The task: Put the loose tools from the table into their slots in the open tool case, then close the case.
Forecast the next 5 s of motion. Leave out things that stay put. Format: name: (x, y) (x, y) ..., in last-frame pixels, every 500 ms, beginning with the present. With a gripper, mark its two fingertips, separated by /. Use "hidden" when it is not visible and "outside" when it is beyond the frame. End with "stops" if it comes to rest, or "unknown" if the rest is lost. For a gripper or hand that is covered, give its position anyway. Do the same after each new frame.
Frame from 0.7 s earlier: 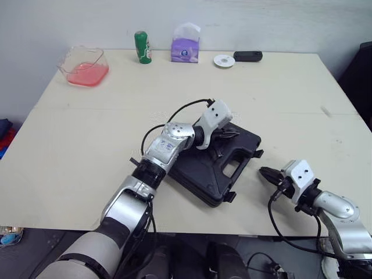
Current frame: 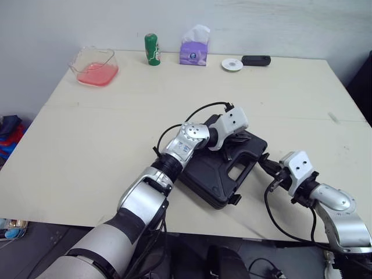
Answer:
black plastic tool case: (216, 162) (213, 162) (209, 163) (206, 163) (212, 167) (216, 169) (219, 169) (219, 168) (216, 168) (213, 168) (211, 168)
left gripper: (251, 137)/(249, 139) (247, 138)/(246, 141) (243, 140)/(242, 142) (239, 141)/(238, 143) (247, 146)/(246, 148) (253, 149)/(252, 152) (257, 151)/(256, 153) (263, 153)/(262, 156) (259, 153)/(258, 156) (255, 154)/(254, 156) (253, 153)/(252, 156)
right gripper: (259, 159)/(258, 162) (257, 157)/(255, 160) (254, 155)/(253, 158) (251, 153)/(250, 156) (247, 147)/(246, 149) (254, 150)/(253, 152) (279, 167)/(278, 170) (266, 167)/(265, 170) (263, 164)/(262, 167) (257, 156)/(256, 158) (265, 154)/(264, 157)

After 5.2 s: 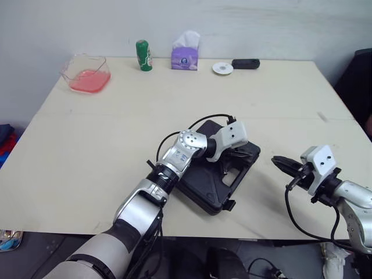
black plastic tool case: (210, 167) (215, 165) (220, 163) (220, 165) (218, 166) (216, 167) (214, 168) stops
left gripper: (253, 153)/(252, 155) (239, 168)/(238, 171) (224, 183)/(224, 186) (226, 186)/(225, 189) (226, 188)/(224, 190) (223, 188)/(222, 191) (222, 188)/(221, 191) (221, 188)/(220, 191) (221, 189)/(220, 192) (220, 188)/(218, 191) (213, 184)/(212, 188)
right gripper: (273, 157)/(271, 160) (262, 179)/(261, 182) (252, 201)/(251, 204) (244, 205)/(243, 208) (238, 207)/(236, 210) (231, 204)/(230, 207) (231, 201)/(230, 204) (240, 205)/(239, 208) (230, 208)/(229, 211) (230, 205)/(229, 208) (238, 196)/(237, 200)

